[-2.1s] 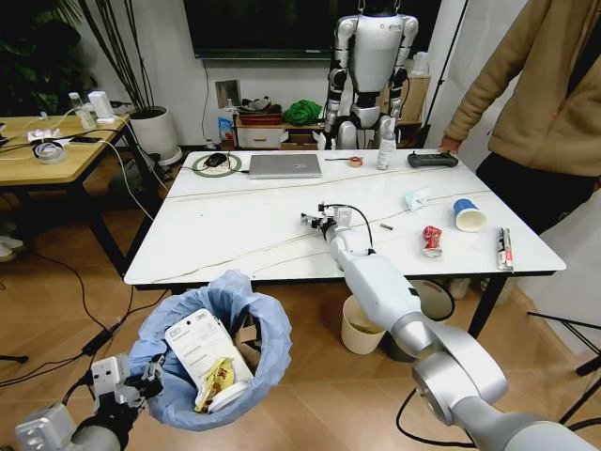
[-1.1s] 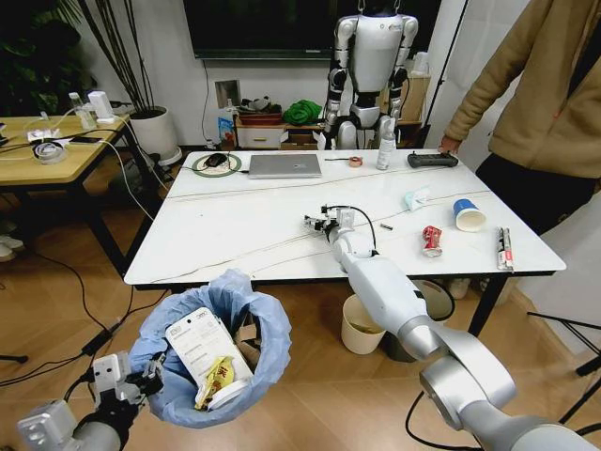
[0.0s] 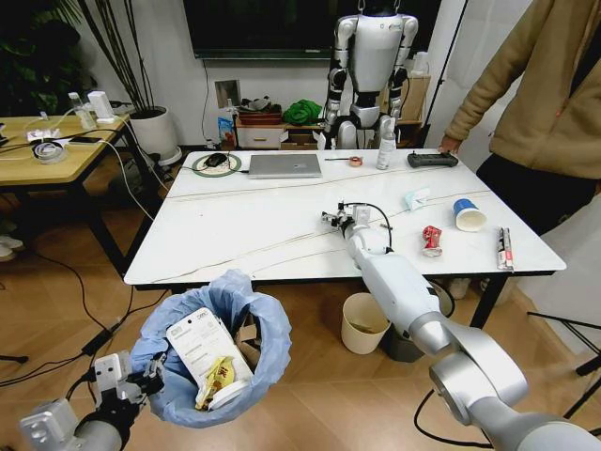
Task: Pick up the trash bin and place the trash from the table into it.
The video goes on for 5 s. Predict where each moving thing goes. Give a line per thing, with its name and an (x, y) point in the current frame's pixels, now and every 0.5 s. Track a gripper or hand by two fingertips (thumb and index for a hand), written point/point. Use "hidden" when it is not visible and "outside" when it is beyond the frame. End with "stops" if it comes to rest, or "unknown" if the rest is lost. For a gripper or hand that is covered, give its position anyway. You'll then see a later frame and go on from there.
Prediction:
trash bin with blue liner: (211, 352) (211, 352) (211, 352) (211, 352) (213, 351) (215, 351) (216, 351) (217, 350) (219, 351) (221, 351) (224, 350)
small green and black battery: hidden hidden hidden (338, 214) (331, 202) (291, 203) (237, 249) (219, 304) hidden hidden hidden
robot's left gripper: (165, 348)/(166, 347) (164, 347)/(165, 347) (165, 347)/(165, 347) (165, 347)/(165, 347) (166, 347)/(166, 347) (170, 345)/(170, 345) (171, 344)/(171, 344) (172, 345)/(172, 345) (174, 346)/(175, 346) (175, 345)/(176, 345) (179, 342)/(179, 342)
robot's right gripper: (351, 215)/(326, 214) (347, 212)/(322, 212) (349, 214)/(328, 215) (345, 215)/(337, 215) (341, 216)/(341, 216) (309, 193)/(309, 193) (236, 275)/(236, 275) (235, 304)/(228, 312) (314, 219)/(291, 227) (409, 210)/(382, 208) (477, 238)/(448, 236)

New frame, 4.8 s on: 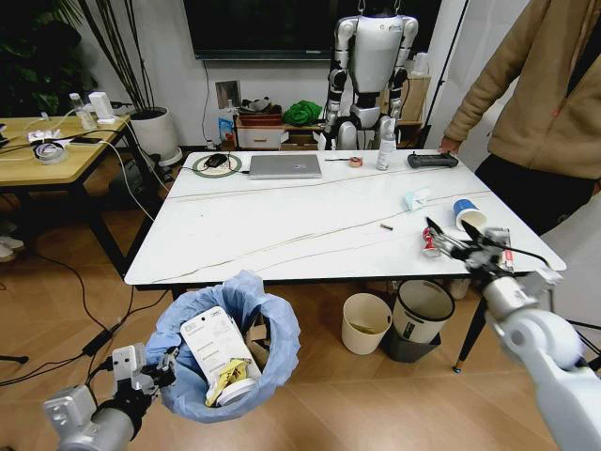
trash bin with blue liner: (223, 350) (225, 350) (228, 350) (229, 350) (229, 350) (224, 350) (219, 355) (208, 360) (203, 360) stops
small dark battery: (386, 226) (386, 226) (361, 226) (342, 226) (316, 226) stops
crushed red soda can: (432, 241) (432, 241) (404, 241) (383, 241) (355, 241) (351, 241) (349, 241) (349, 241) hidden hidden hidden
blue paper cup: (469, 215) (469, 215) (443, 215) (424, 215) (398, 215) stops
human hand on the left: (454, 154)/(440, 153) (454, 154)/(440, 153) (436, 153)/(423, 153) (424, 153)/(410, 153) (407, 152)/(393, 152) (404, 152)/(391, 152) (402, 152)/(389, 152) (403, 152)/(390, 152) (429, 141)/(420, 143) (470, 123)/(468, 128) (511, 105)/(517, 113)
human hand on the right: (594, 189)/(594, 194) (593, 189)/(593, 194) (570, 190)/(569, 195) (556, 190)/(555, 195) (533, 190)/(532, 195) (531, 190)/(530, 195) (530, 185)/(532, 192) (571, 86)/(576, 92) outside outside outside
robot's left gripper: (178, 342)/(178, 342) (181, 343)/(181, 343) (184, 343)/(184, 343) (184, 343)/(184, 343) (185, 344)/(185, 344) (181, 345)/(181, 345) (174, 347)/(174, 347) (164, 354)/(165, 354) (153, 353)/(153, 353) stops
robot's right gripper: (458, 221)/(429, 220) (485, 250)/(456, 246) (493, 252)/(464, 248) (492, 255)/(464, 250) (490, 253)/(462, 250) (470, 247)/(442, 248) (436, 230)/(408, 232) (366, 207)/(339, 210) (320, 215)/(295, 224) (314, 216)/(290, 225) (314, 224)/(291, 231)

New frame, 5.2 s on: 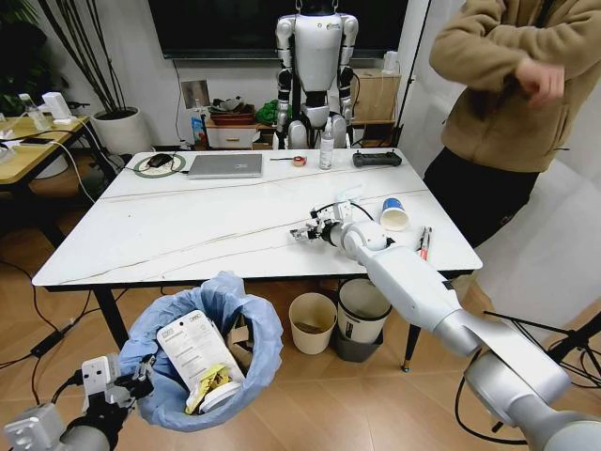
trash bin with blue liner: (202, 355) (202, 355) (203, 355) (204, 355) (206, 354) (207, 352) (209, 351) (213, 351) stops
small dark battery: (311, 226) (311, 226) (309, 227) (289, 224) (247, 216) hidden hidden hidden hidden hidden hidden
human hand on the left: (528, 98)/(536, 107) (547, 112)/(556, 120) outside outside outside outside outside outside outside outside outside
robot's left gripper: (154, 349)/(155, 349) (155, 349)/(155, 349) (155, 349)/(156, 349) (156, 348)/(156, 348) (159, 347)/(160, 346) (159, 344)/(159, 344) (162, 346)/(162, 346) (167, 344)/(167, 344) stops
robot's right gripper: (317, 225)/(293, 232) (319, 226)/(299, 233) (313, 229)/(305, 232) (306, 230)/(306, 230) (271, 200)/(271, 200) (213, 294)/(213, 294) (237, 279)/(226, 292) (354, 221)/(328, 224) (382, 239)/(353, 238) (358, 244)/(330, 243) (356, 248)/(329, 248)

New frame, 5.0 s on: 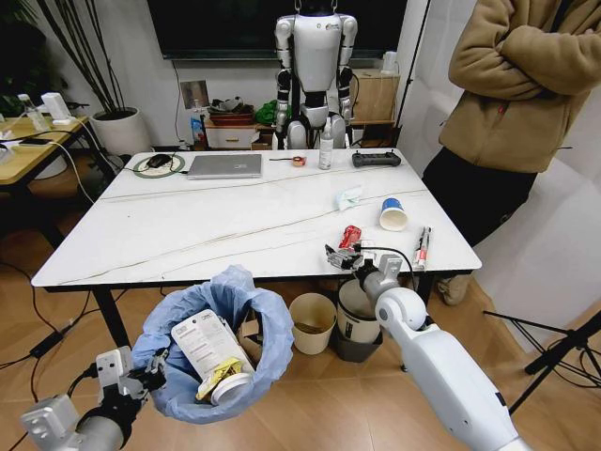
crushed red soda can: (349, 241) (347, 241) (366, 230) (372, 230) (371, 231) (367, 232) (368, 232) (370, 232) (372, 232) stops
robot's right gripper: (356, 248)/(329, 248) (349, 247)/(333, 247) (341, 241)/(337, 241) (337, 237)/(337, 237) (353, 221)/(341, 220) (372, 225)/(345, 220) (377, 232)/(349, 226) (380, 231)/(352, 226) (385, 235)/(357, 232) (380, 236)/(359, 233) (374, 235)/(367, 235)

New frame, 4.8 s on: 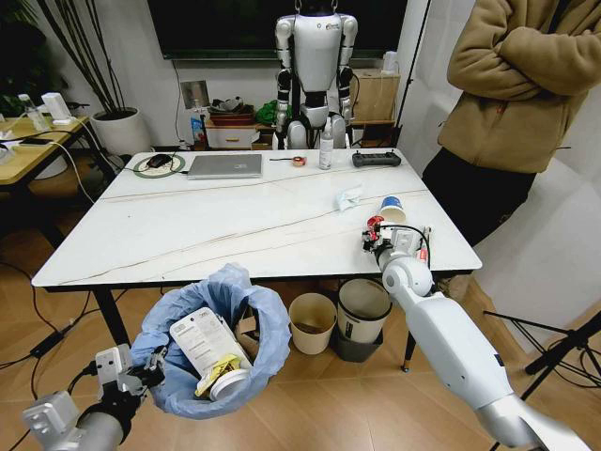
crushed red soda can: (374, 230) (374, 228) (333, 201) (264, 251) (210, 296) (210, 326) (211, 356) (211, 369) (211, 369) (210, 369) (206, 368)
robot's right gripper: (376, 236)/(364, 235) (374, 235)/(368, 234) (334, 211)/(328, 211) (233, 269)/(228, 275) (215, 303)/(209, 311) (226, 296)/(207, 324) (302, 209)/(272, 224) (406, 218)/(373, 219) (424, 222)/(393, 222) (423, 217)/(394, 218) (411, 217)/(383, 219)

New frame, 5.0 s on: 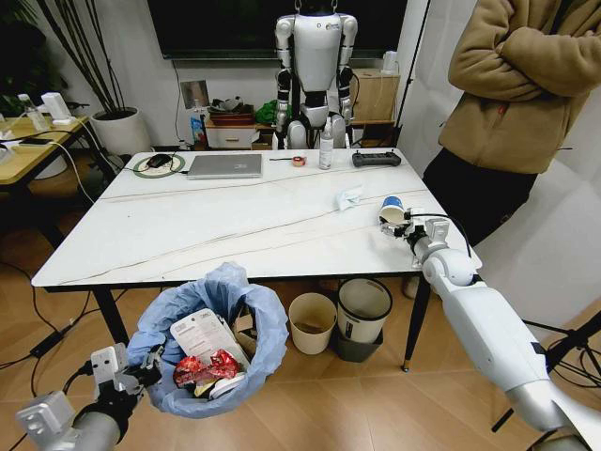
blue paper cup: (392, 212) (392, 212) (392, 212) (391, 212) (389, 211) (371, 187) (316, 216) (237, 283) (206, 315) (206, 325) (207, 335)
robot's right gripper: (411, 217)/(383, 219) (412, 219)/(384, 221) (411, 216)/(386, 218) (405, 214)/(394, 214) (401, 213)/(401, 213) (393, 193)/(393, 193) (326, 201)/(326, 201) (236, 292)/(236, 292) (241, 303)/(241, 304) (257, 295)/(243, 311) (281, 284)/(255, 314)

